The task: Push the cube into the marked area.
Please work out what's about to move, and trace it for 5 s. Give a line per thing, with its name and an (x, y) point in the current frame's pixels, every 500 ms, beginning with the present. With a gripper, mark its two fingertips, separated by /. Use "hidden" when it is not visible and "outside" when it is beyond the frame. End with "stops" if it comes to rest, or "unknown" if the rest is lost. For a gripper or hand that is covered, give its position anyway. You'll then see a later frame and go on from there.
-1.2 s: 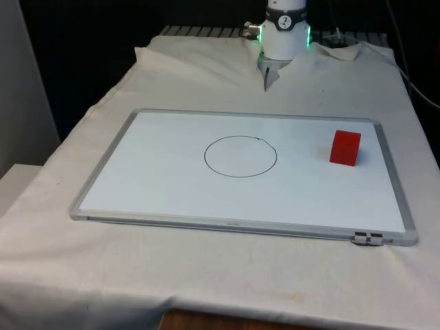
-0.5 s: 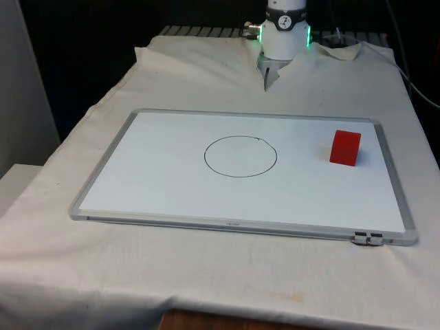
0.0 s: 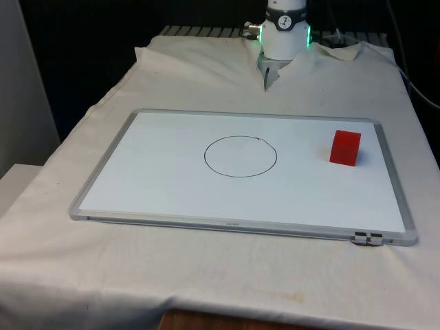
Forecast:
red cube: (345, 148) (345, 148) (345, 148) (345, 148) (345, 148) (345, 148) (345, 148) (343, 148) (331, 148) (324, 150) (319, 153)
black robot gripper: outside outside (387, 42)/(390, 43) (396, 60)/(400, 61) (403, 81)/(407, 82) (401, 107)/(405, 107) (393, 132)/(397, 133) (369, 148)/(373, 149) (349, 152)/(353, 152) (342, 154)/(346, 154) (341, 163)/(345, 163)

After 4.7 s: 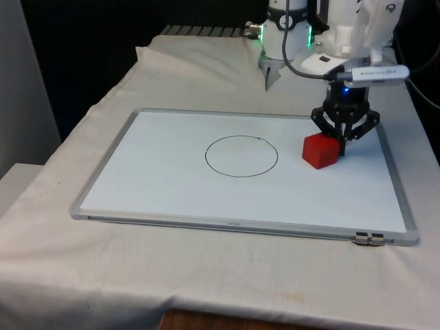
red cube: (321, 151) (318, 155) (318, 155) (318, 155) (310, 156) (302, 157) (292, 161) (276, 159) (261, 156) (249, 155) (243, 154)
black robot gripper: (339, 155)/(343, 155) (342, 168)/(346, 168) (342, 168)/(346, 168) (342, 168)/(346, 168) (329, 153)/(333, 153) (316, 155)/(320, 155) (307, 159)/(311, 159) (291, 156)/(295, 157) (276, 153)/(280, 154) (264, 148)/(268, 149) (268, 133)/(272, 135)

